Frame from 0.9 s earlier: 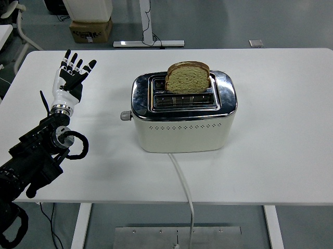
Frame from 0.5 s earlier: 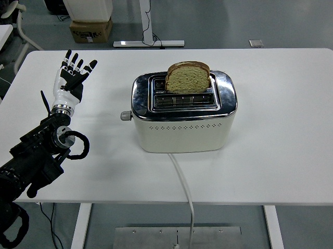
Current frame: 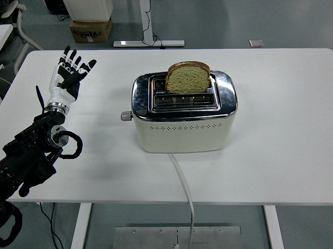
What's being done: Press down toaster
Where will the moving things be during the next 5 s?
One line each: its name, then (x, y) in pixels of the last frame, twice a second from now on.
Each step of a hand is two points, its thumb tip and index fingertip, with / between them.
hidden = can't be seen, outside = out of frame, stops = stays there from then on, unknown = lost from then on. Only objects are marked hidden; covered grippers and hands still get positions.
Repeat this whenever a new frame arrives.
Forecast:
black and white robot hand: (95, 60)/(75, 50) (81, 76)/(64, 57) (76, 82)/(62, 53) (81, 100)/(79, 60) (79, 129)/(89, 83) (78, 140)/(95, 93) (84, 145)/(106, 100) (92, 153)/(117, 107) (94, 155)/(120, 110) (97, 157)/(123, 112) (97, 158)/(122, 114)

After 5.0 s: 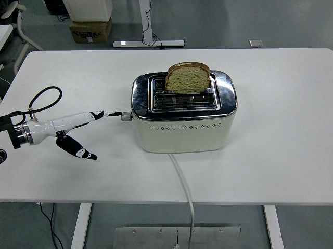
gray toaster lever: (126, 116) (126, 117) (127, 119) (128, 123) (129, 125) (129, 127) (126, 117) stops
bread slice: (187, 81) (188, 83) (188, 85) (188, 89) (187, 91) (187, 94) (187, 79) stops
black and white robot hand: (97, 158)/(122, 114) (99, 159)/(123, 114) (100, 161)/(124, 115) (101, 164)/(126, 119) (103, 166)/(128, 122) (101, 169)/(126, 125) (99, 171)/(123, 129) (99, 163)/(119, 119) (90, 140)/(102, 93) (90, 108)/(86, 72) (93, 85)/(79, 57)

